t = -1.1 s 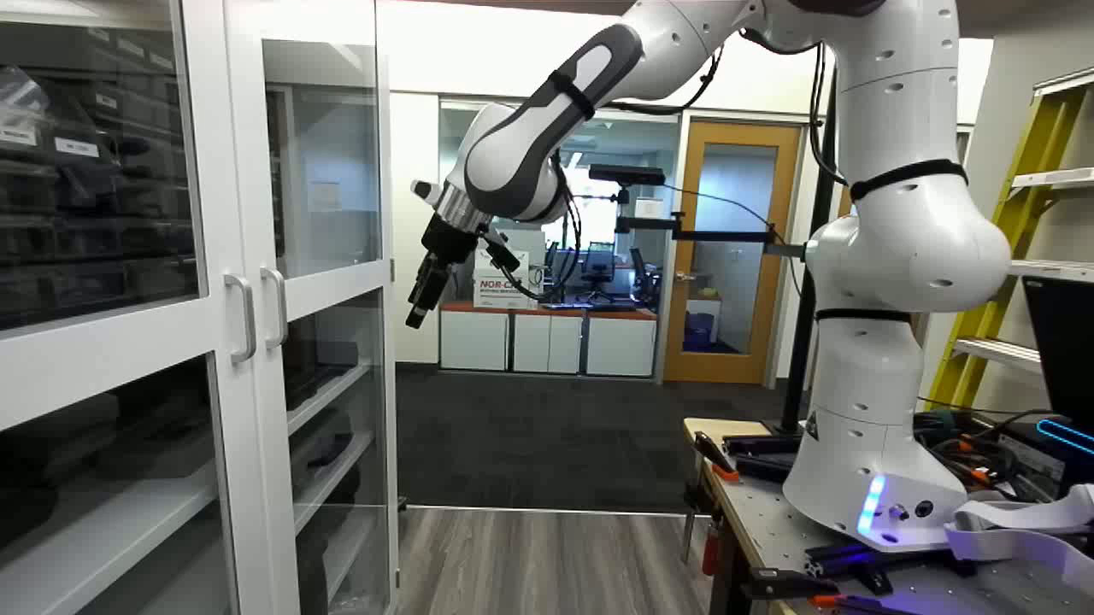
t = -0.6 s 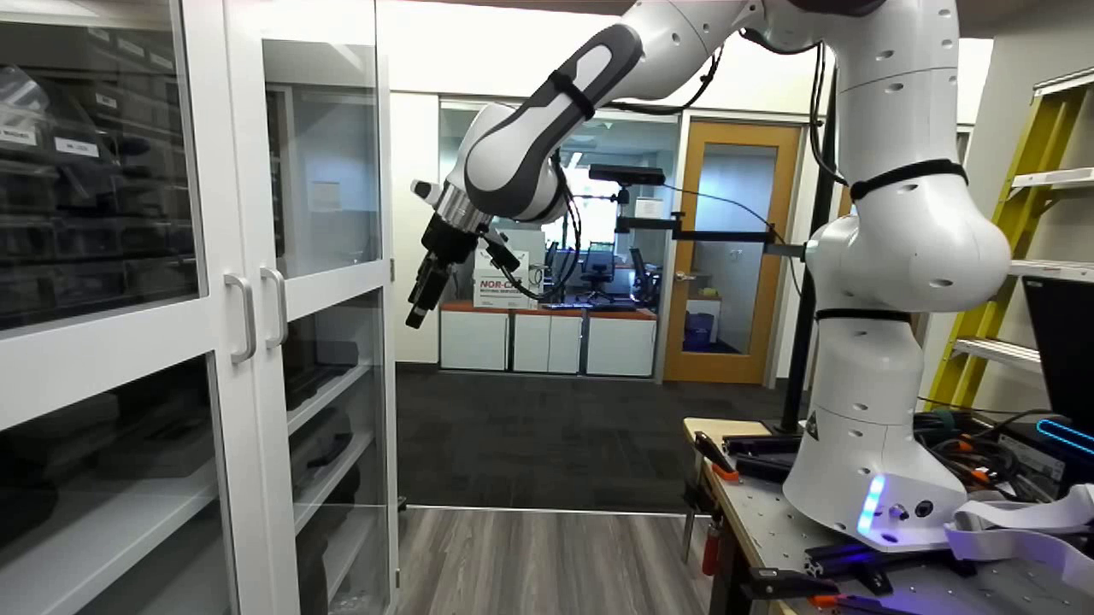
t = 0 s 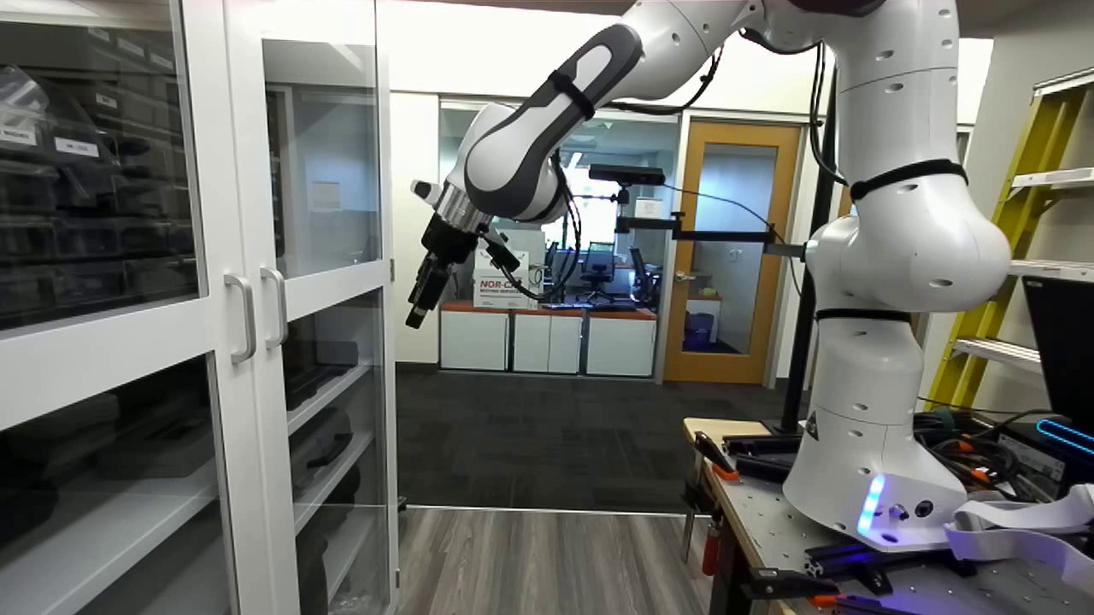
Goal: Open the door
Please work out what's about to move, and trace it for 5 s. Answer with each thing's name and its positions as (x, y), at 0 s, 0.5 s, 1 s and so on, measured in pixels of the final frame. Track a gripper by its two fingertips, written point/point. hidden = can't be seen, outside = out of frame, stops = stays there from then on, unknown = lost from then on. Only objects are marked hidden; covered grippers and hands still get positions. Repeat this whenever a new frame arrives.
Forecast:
white-framed glass cabinet door: (325, 297) (325, 297) (325, 297) (325, 297) (325, 297) (325, 297) (325, 297) (325, 297) (328, 297) (337, 298) (350, 300)
gripper: (414, 303)/(413, 324) (408, 303)/(402, 323) (386, 299)/(374, 317) (362, 290)/(343, 304) (335, 297)/(310, 310) (295, 307)/(268, 321) (279, 298)/(265, 304) (275, 299)/(269, 301) (280, 299)/(274, 302) (306, 301)/(300, 303) (330, 303)/(326, 305)

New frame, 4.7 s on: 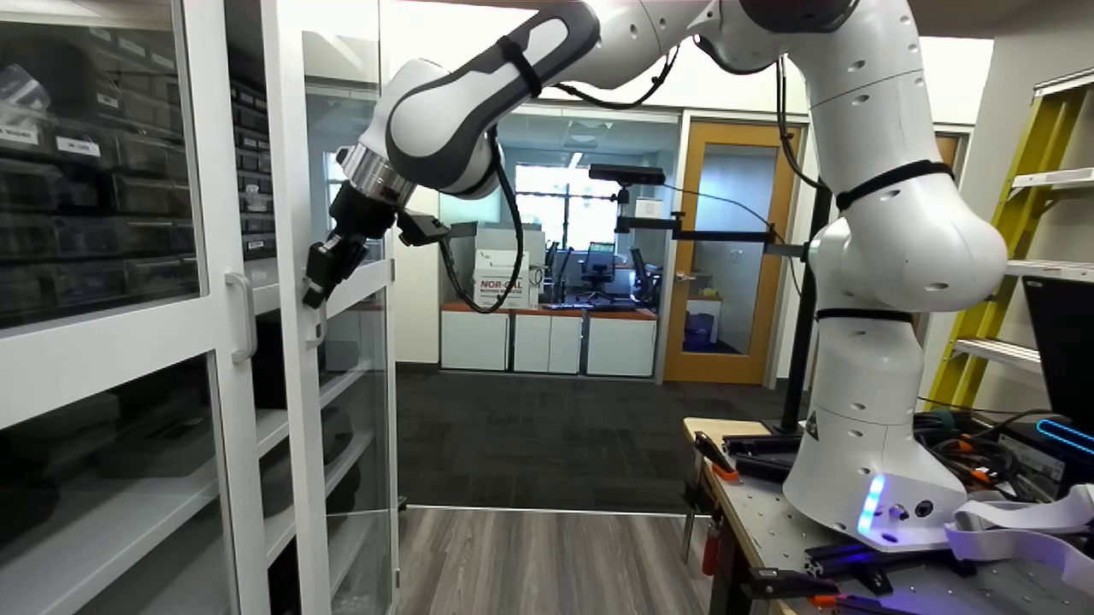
white-framed glass cabinet door: (342, 299) (357, 300) (376, 302) (401, 302) (421, 302) (436, 302) (442, 302) (437, 302) stops
gripper: (317, 302)/(312, 304) (345, 303)/(342, 305) (387, 304)/(385, 306) (434, 304)/(433, 306) (473, 301)/(472, 305) (503, 292)/(503, 301) (512, 290)/(513, 300) (508, 288)/(510, 301) (518, 290)/(519, 304) (541, 298)/(536, 312) (551, 303)/(545, 319)

